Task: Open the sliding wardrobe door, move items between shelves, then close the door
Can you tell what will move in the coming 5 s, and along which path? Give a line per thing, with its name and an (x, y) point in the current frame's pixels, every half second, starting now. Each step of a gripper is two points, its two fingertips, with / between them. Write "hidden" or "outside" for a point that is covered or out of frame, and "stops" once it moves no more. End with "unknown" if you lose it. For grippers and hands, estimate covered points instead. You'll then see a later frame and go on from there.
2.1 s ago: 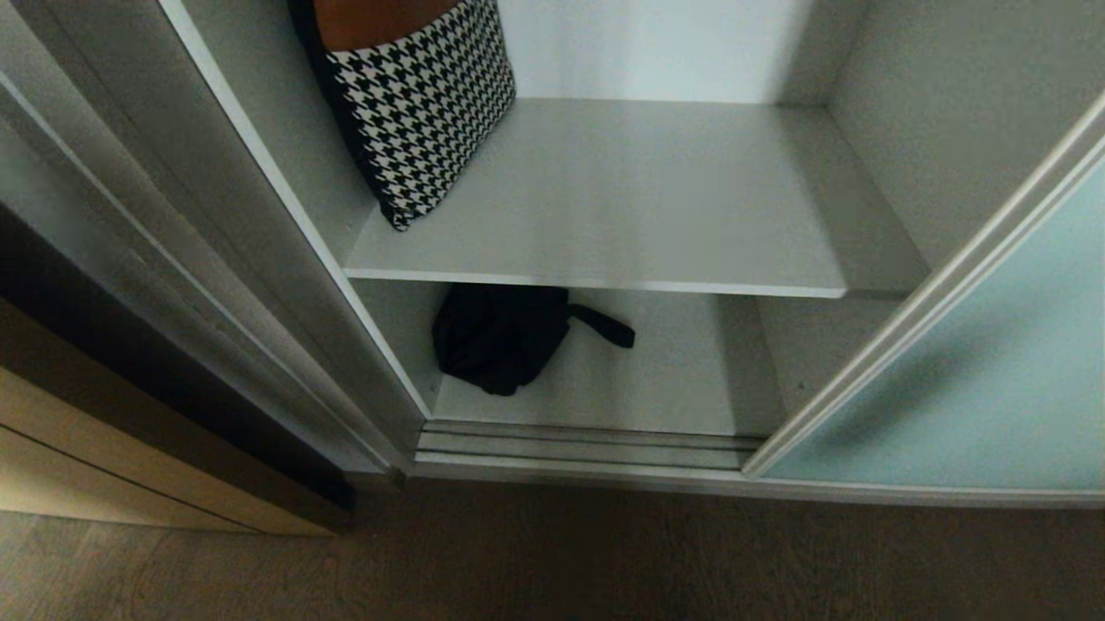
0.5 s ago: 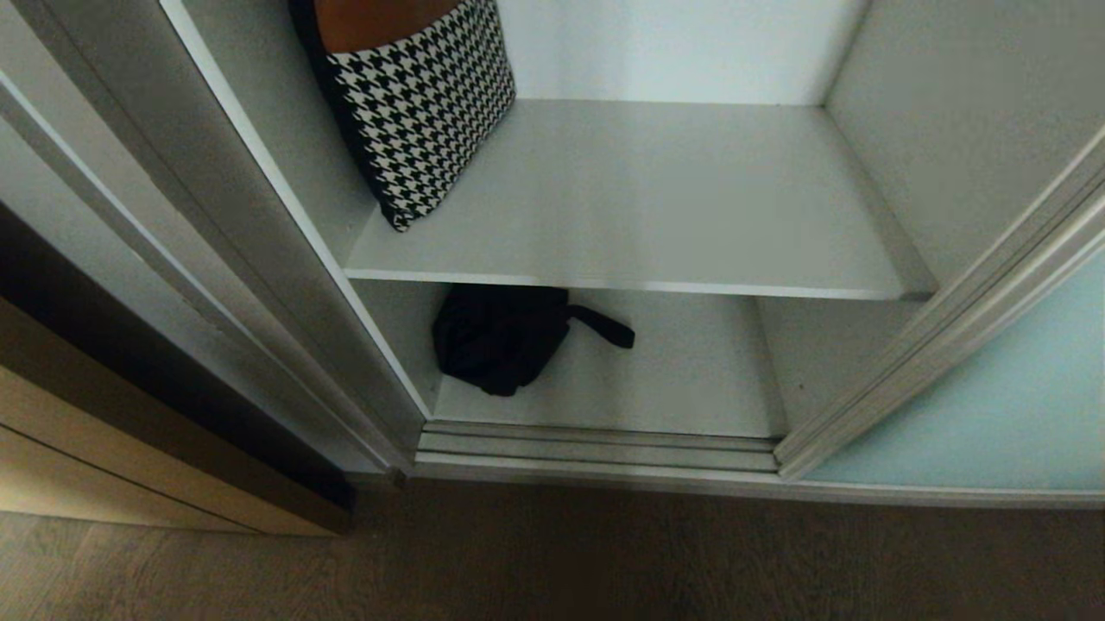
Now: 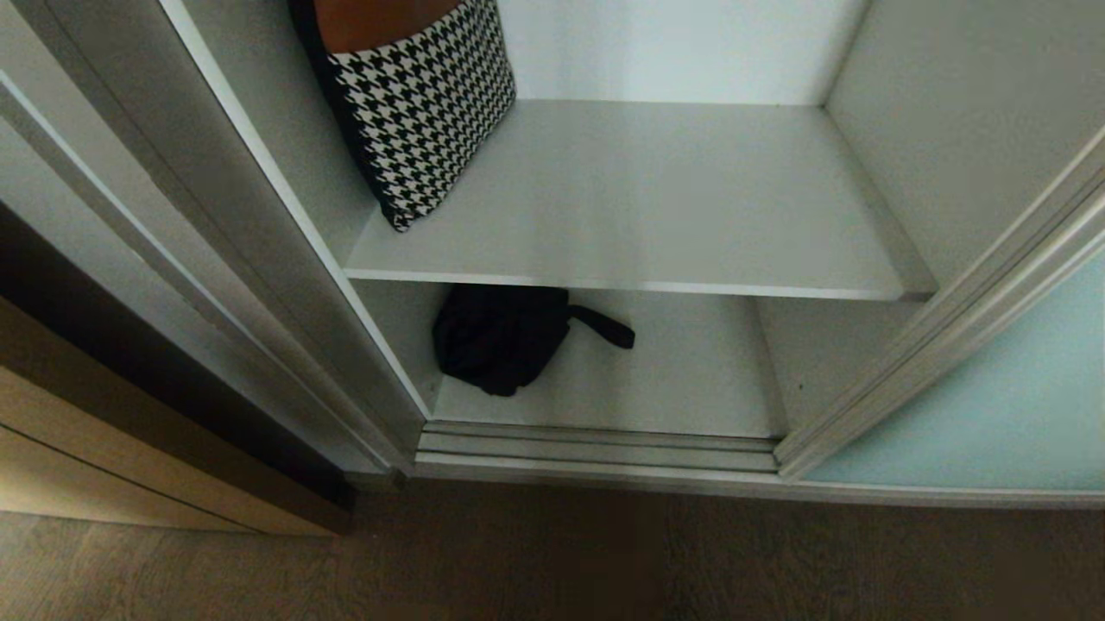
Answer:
robot's left gripper: outside outside outside outside outside (137, 486)/(138, 485) (289, 514)/(290, 513) (329, 534)/(330, 533) (365, 529)/(366, 529) (390, 492)/(391, 491) (406, 442)/(407, 441)

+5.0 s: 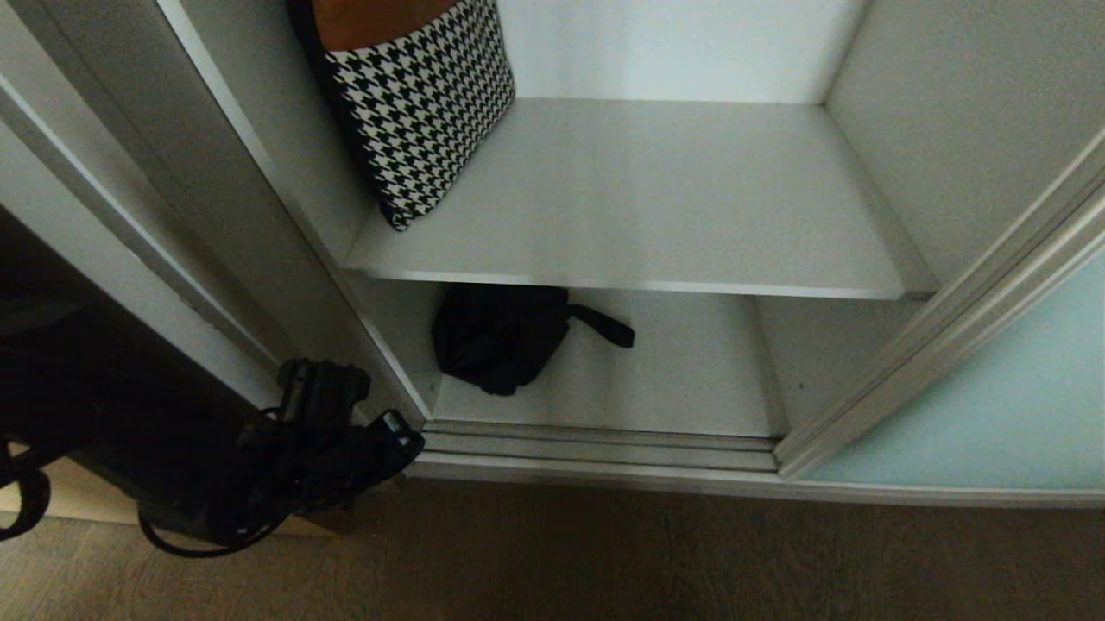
robot's left gripper: (406, 442)/(407, 441) (430, 452)/(431, 451) (445, 431)/(446, 431) (456, 409)/(457, 408) (460, 393)/(472, 391) (454, 356)/(490, 353) (467, 382)/(506, 383) (467, 377)/(507, 388) stops

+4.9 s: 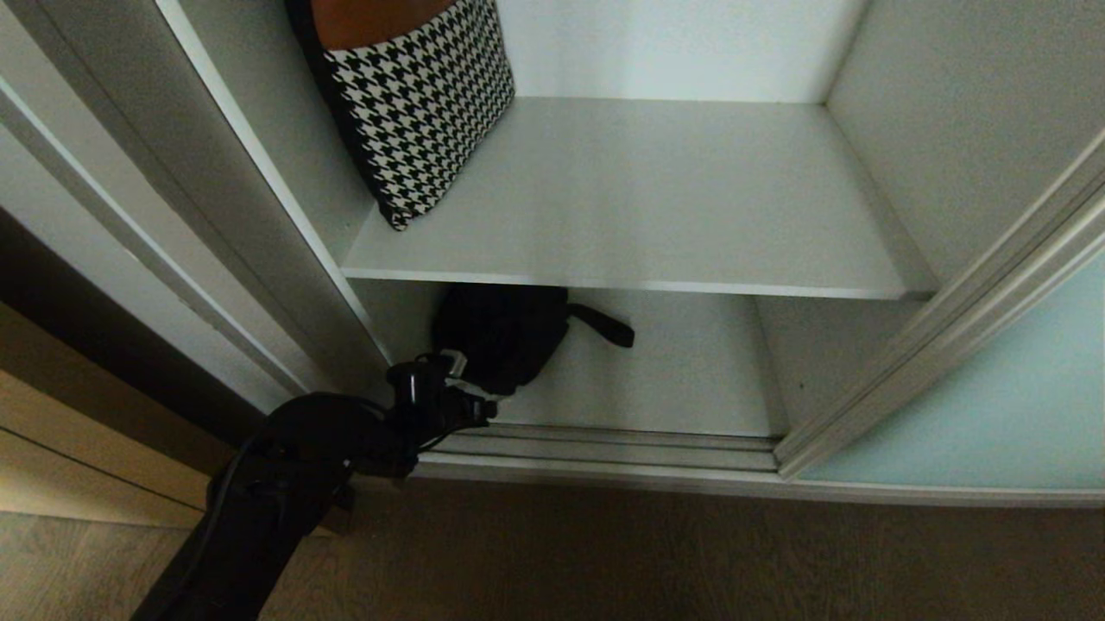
frosted glass sliding door: (1008, 397) (1010, 453) (1010, 464) stops
black fabric bag with strap: (508, 331) (508, 359) stops
robot's left gripper: (465, 381)/(507, 392) (466, 383)/(507, 395) (471, 382)/(511, 401) (486, 391)/(523, 415) (485, 386)/(522, 410) (480, 385)/(516, 410) (475, 394)/(510, 417) (484, 400)/(496, 408) (489, 400)/(490, 400) (487, 392)/(487, 392) (483, 389)/(497, 404)

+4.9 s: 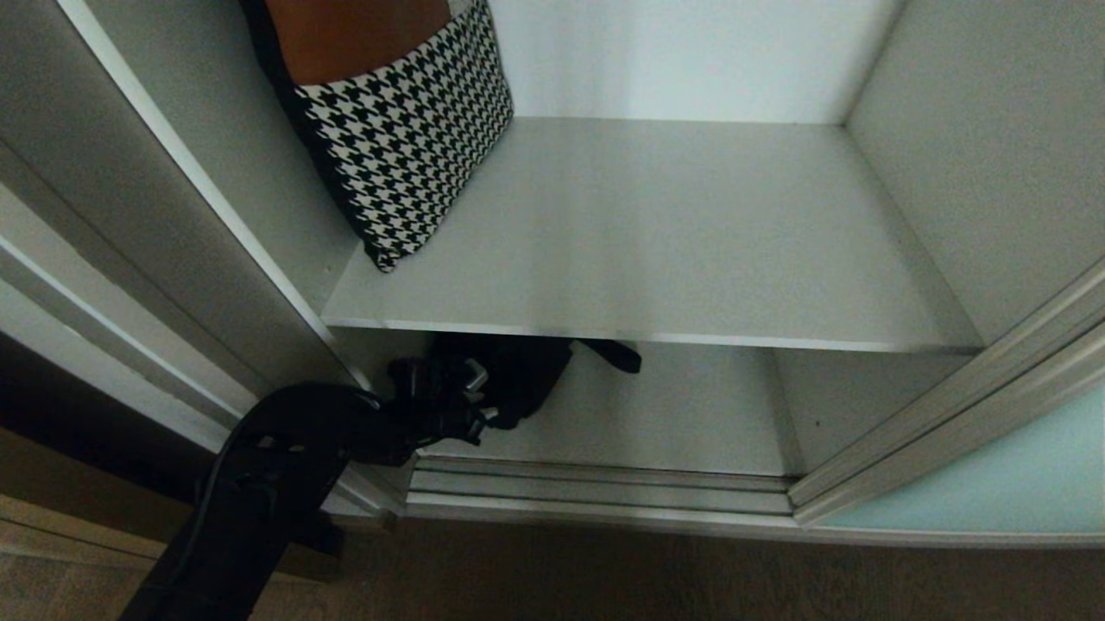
frosted glass sliding door: (1010, 464) (1010, 464) (1010, 470) (1010, 511) stops
black fabric bag with strap: (508, 364) (508, 364) (507, 367) (506, 389) stops
robot's left gripper: (484, 391)/(496, 403) (486, 386)/(509, 413) (485, 385)/(511, 419) (484, 385)/(511, 422) (477, 411)/(504, 448) (486, 410)/(515, 444) (499, 401)/(535, 431) (503, 391)/(546, 417) (494, 399)/(538, 425) (495, 409)/(537, 435) (500, 395)/(544, 418)

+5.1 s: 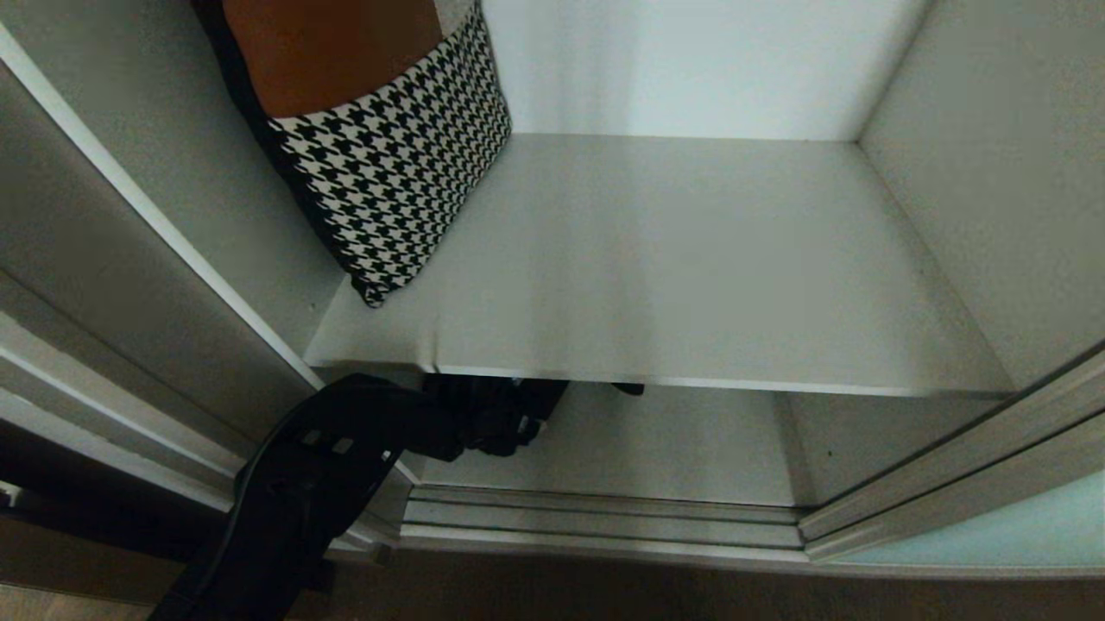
black fabric bag with strap: (506, 393) (506, 393) (506, 393) (506, 393) (506, 393) (507, 395) (509, 397) (511, 400) (514, 404) (522, 417) (526, 431)
robot's left gripper: (500, 393)/(544, 416) (494, 393)/(538, 416) (493, 396)/(530, 432) (495, 397)/(530, 434) (495, 397)/(531, 433) (505, 411)/(523, 429) (514, 419)/(514, 419) (510, 430)/(511, 430) (516, 432)/(516, 432) (517, 446)/(518, 447) (512, 450)/(513, 450)

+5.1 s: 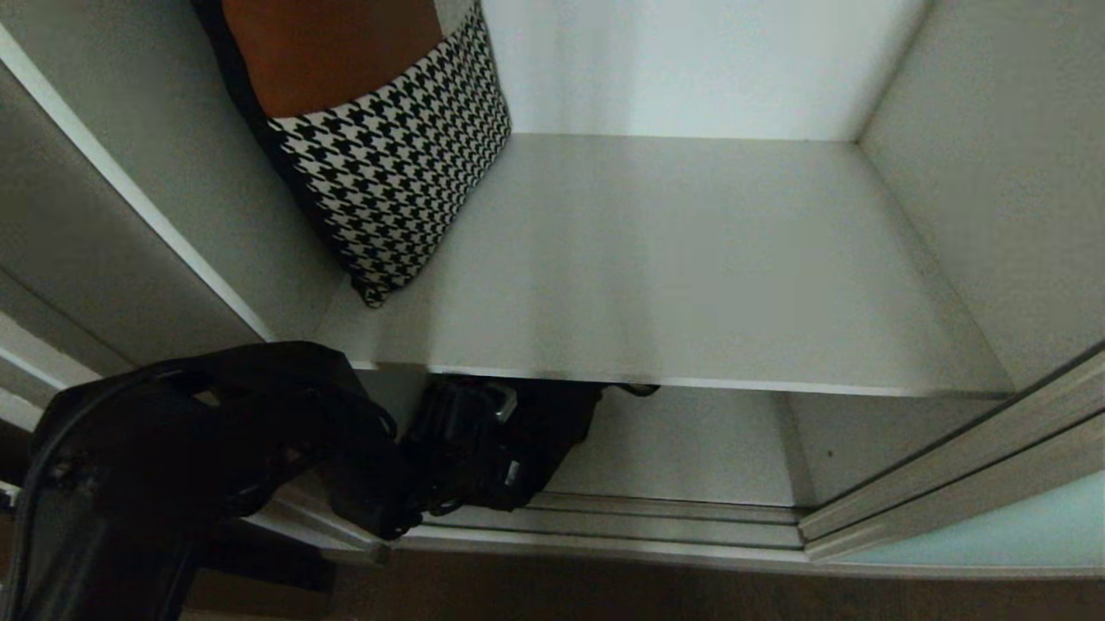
frosted glass sliding door: (1010, 519) (1010, 519) (1010, 519) (1010, 519) (1010, 519) (1010, 518) (1010, 492) (1007, 422) (1005, 376) stops
black fabric bag with strap: (527, 433) (532, 444) (532, 459) (529, 476) (524, 492) (516, 503) (515, 498) (517, 507) stops
robot's left gripper: (510, 448)/(511, 448) (509, 446)/(510, 446) (511, 447)/(512, 448) (503, 456)/(504, 457) (484, 461)/(486, 462) (480, 460)/(482, 460) (478, 457)/(480, 458) stops

